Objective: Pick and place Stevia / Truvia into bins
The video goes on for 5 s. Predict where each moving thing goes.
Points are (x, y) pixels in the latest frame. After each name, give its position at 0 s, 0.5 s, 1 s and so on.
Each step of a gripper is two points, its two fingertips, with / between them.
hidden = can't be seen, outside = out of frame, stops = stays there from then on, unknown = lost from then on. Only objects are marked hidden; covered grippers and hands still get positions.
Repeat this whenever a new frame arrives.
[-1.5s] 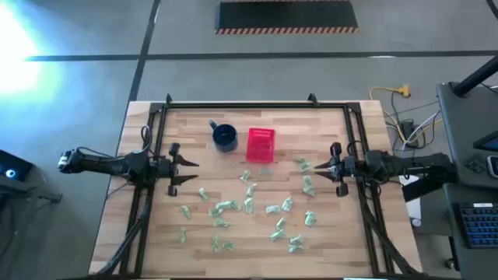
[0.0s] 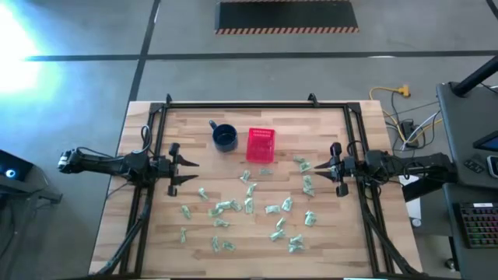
robot's left gripper: (201, 169)/(200, 177) (201, 169)/(200, 177) (201, 169)/(200, 177) (194, 156)/(194, 165) (161, 138)/(158, 147) (164, 138)/(160, 147) (187, 143)/(185, 150) (198, 136)/(197, 145) (212, 150)/(209, 157) (222, 158)/(221, 165) (226, 160)/(225, 167)
robot's right gripper: (315, 172)/(314, 169) (315, 172)/(314, 169) (321, 164)/(320, 162) (324, 158)/(323, 156) (324, 158)/(322, 156) (323, 158)/(322, 156) (338, 149)/(336, 147) (339, 147)/(337, 144) (314, 162)/(314, 159) (323, 168)/(325, 166) (332, 170)/(336, 166)

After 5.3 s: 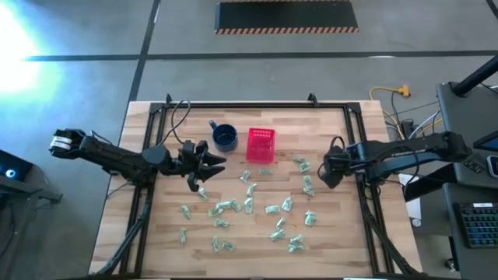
robot's left gripper: (226, 160)/(225, 167) (226, 159)/(225, 166) (226, 159)/(225, 166) (227, 160)/(226, 167) (227, 159)/(226, 166) (227, 158)/(226, 165) (226, 158)/(226, 165) (227, 160)/(226, 167) (220, 180)/(221, 187) (203, 183)/(202, 191) (205, 189)/(203, 196)
robot's right gripper: (332, 176)/(338, 171) (332, 172)/(339, 168) (330, 173)/(336, 168) (330, 173)/(333, 171) (321, 168)/(321, 168) (284, 146)/(284, 146) (266, 148)/(266, 148) (260, 146)/(261, 144) (260, 150)/(262, 143) (267, 159)/(267, 152) (274, 157)/(273, 150)

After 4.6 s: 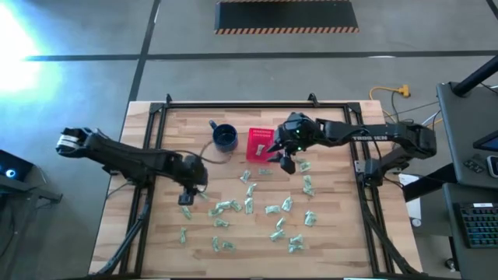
green sweetener packet: (203, 194) hidden hidden hidden hidden hidden (263, 150) stops
robot's left gripper: (203, 184)/(202, 192) (204, 190)/(202, 198) (203, 193)/(202, 195) (230, 180)/(230, 180) (252, 158)/(252, 158) (262, 150)/(262, 151) (260, 143)/(261, 149) (254, 144)/(256, 151) (247, 145)/(249, 153) (247, 148)/(249, 156) (247, 150)/(249, 158)
robot's right gripper: (268, 160)/(267, 153) (275, 156)/(275, 148) (277, 156)/(277, 149) (290, 167)/(291, 162) (303, 180)/(304, 175) (304, 183)/(306, 179) (304, 178)/(305, 174) (305, 170)/(306, 165) (305, 169)/(307, 164) (303, 172)/(308, 166) (304, 172)/(304, 171)

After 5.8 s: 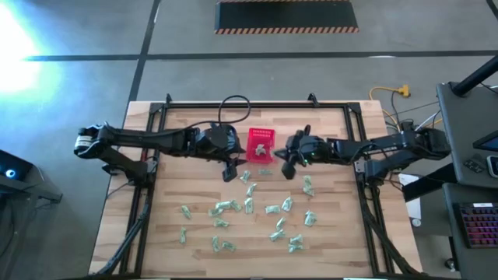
green sweetener packet: (274, 154) (261, 144) (264, 149) stops
green sweetener packet: (245, 177) (245, 177) (245, 177) (245, 177) (245, 176) (246, 176) (250, 163) (256, 149) (261, 149) (262, 153) (262, 153)
robot's left gripper: (245, 153)/(247, 160) (233, 160)/(235, 168) (235, 166)/(237, 173) (238, 168)/(241, 175) (246, 174)/(248, 181) (245, 176)/(246, 179) (251, 168)/(251, 168) (255, 148)/(255, 148) (258, 142)/(260, 148) (251, 145)/(254, 152) (245, 151)/(247, 158)
robot's right gripper: (275, 152)/(275, 152) (264, 145)/(264, 144) (262, 143)/(264, 138) (283, 144)/(285, 137) (300, 148)/(302, 140) (303, 151)/(306, 143) (303, 152)/(306, 145) (305, 159)/(308, 153) (303, 162)/(306, 155) (298, 164)/(301, 157) (294, 164)/(296, 160)

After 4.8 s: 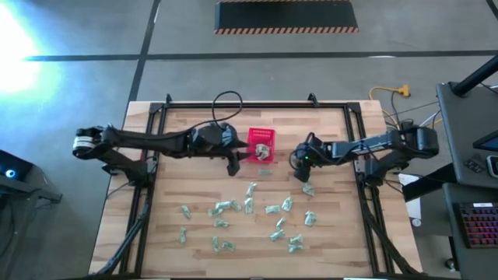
green sweetener packet: (299, 160) hidden hidden (259, 148) (256, 151) stops
green sweetener packet: (224, 205) (224, 205) (224, 205) (224, 205) (224, 205) (225, 204) (235, 189) (250, 166) (255, 139) (258, 146) (259, 147)
green sweetener packet: (216, 212) (216, 212) (216, 212) (216, 212) (216, 212) hidden hidden (226, 207) stops
robot's left gripper: (249, 146)/(251, 153) (229, 170)/(231, 177) (227, 176)/(229, 183) (226, 188)/(228, 195) (221, 201)/(222, 209) (223, 202)/(224, 209) (228, 198)/(228, 199) (250, 167)/(250, 167) (253, 140)/(253, 141) (256, 140)/(259, 146) (253, 133)/(256, 140)
robot's right gripper: (296, 164)/(300, 158) (289, 160)/(289, 160) (270, 145)/(270, 144) (256, 147)/(257, 146) (256, 147)/(258, 139) (272, 148)/(274, 141) (291, 151)/(292, 147) (304, 162)/(305, 160) (310, 179)/(311, 176) (313, 183)/(317, 178) (307, 184)/(312, 179)

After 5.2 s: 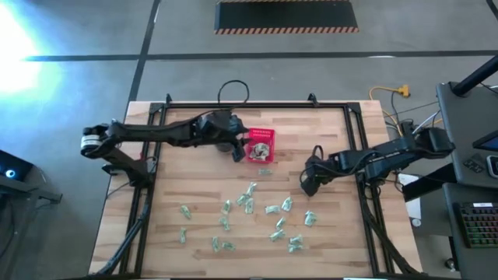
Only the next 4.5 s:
robot's left gripper: (250, 130)/(253, 137) (247, 131)/(250, 139) (245, 139)/(248, 147) (233, 160)/(235, 167) (223, 179)/(225, 186) (222, 186)/(223, 193) (195, 208)/(195, 215) (188, 208)/(187, 216) (189, 208)/(187, 215) (198, 205)/(198, 205)
robot's right gripper: (307, 185)/(312, 180) (303, 182)/(308, 178) (302, 179)/(303, 178) (279, 170)/(279, 170) (266, 144)/(266, 144) (262, 148)/(263, 146) (262, 153)/(264, 146) (263, 161)/(263, 155) (271, 169)/(271, 163) (304, 178)/(304, 174)

